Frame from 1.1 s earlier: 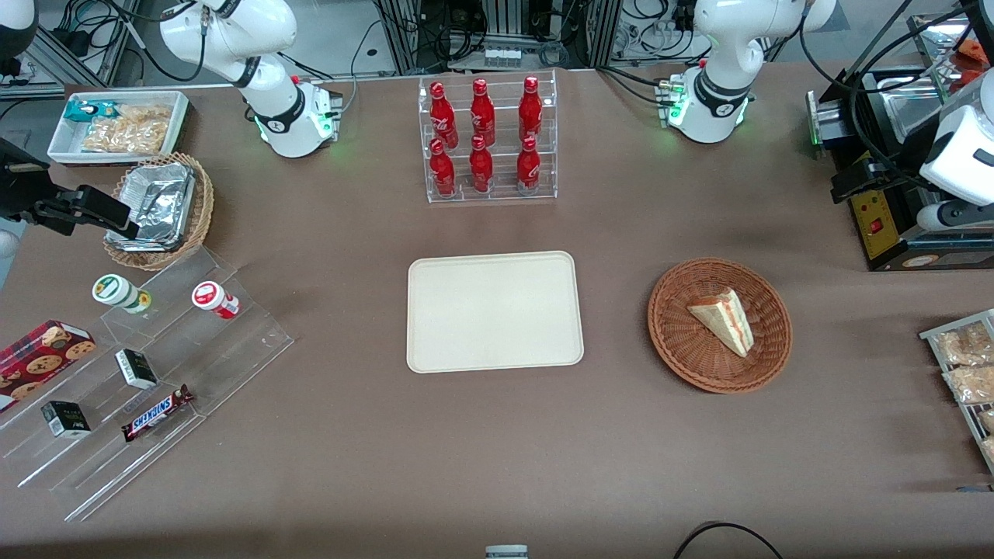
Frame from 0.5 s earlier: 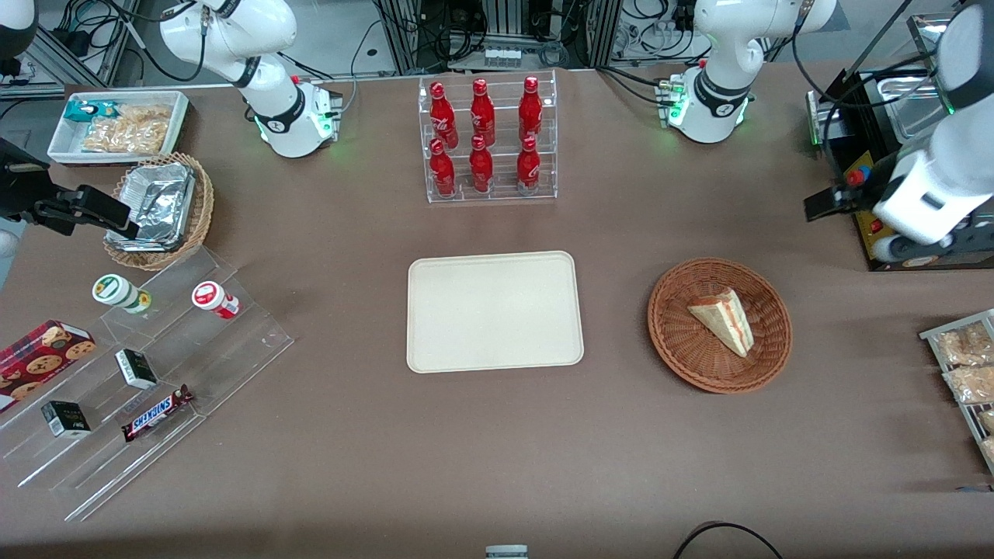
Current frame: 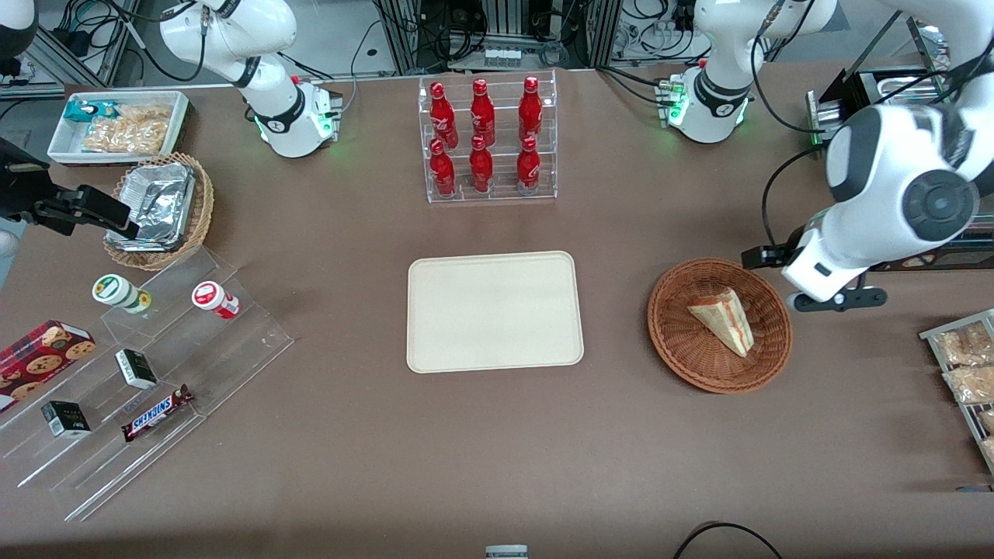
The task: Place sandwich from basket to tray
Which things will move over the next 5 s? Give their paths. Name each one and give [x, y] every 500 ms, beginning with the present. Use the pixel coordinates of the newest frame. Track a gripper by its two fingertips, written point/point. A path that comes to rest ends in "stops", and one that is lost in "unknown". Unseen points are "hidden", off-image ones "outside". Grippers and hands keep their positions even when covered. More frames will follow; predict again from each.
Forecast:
triangular sandwich: [724, 320] [724, 320] [724, 320] [724, 321] [725, 322] [727, 323] [700, 315] [621, 316] [542, 320] [508, 316] [505, 317]
gripper: [751, 264]/[802, 259] [725, 291]/[770, 285] [727, 306]/[761, 281] [725, 322]/[749, 289] [709, 325]/[733, 294] [716, 318]/[726, 305] [702, 298]/[708, 293] [619, 298]/[626, 296] [531, 298]/[538, 297] [503, 296]/[509, 295] [499, 302]/[515, 297]

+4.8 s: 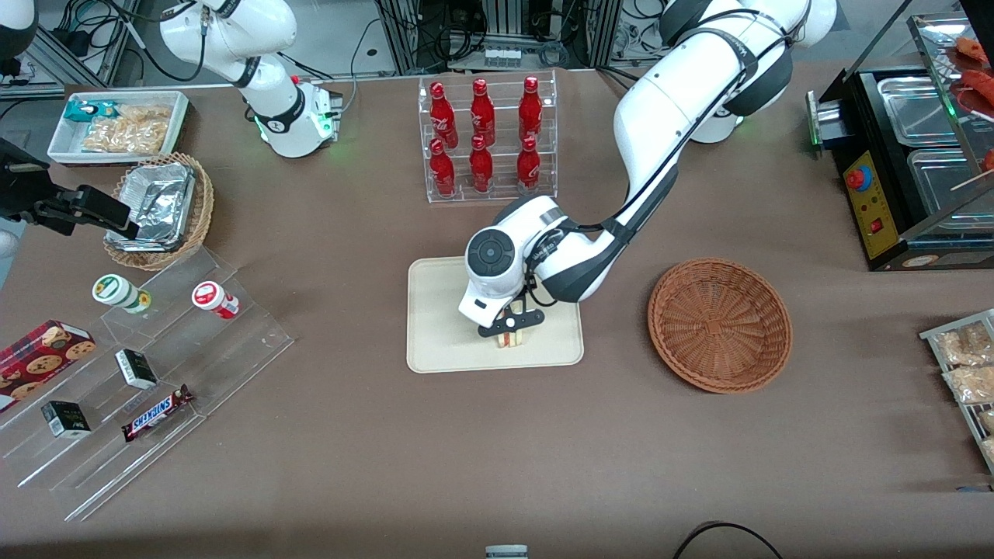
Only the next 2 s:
gripper: [504, 299]/[510, 298] [489, 305]/[520, 297] [508, 303]/[554, 290] [587, 305]/[635, 287] [669, 298]/[717, 275]

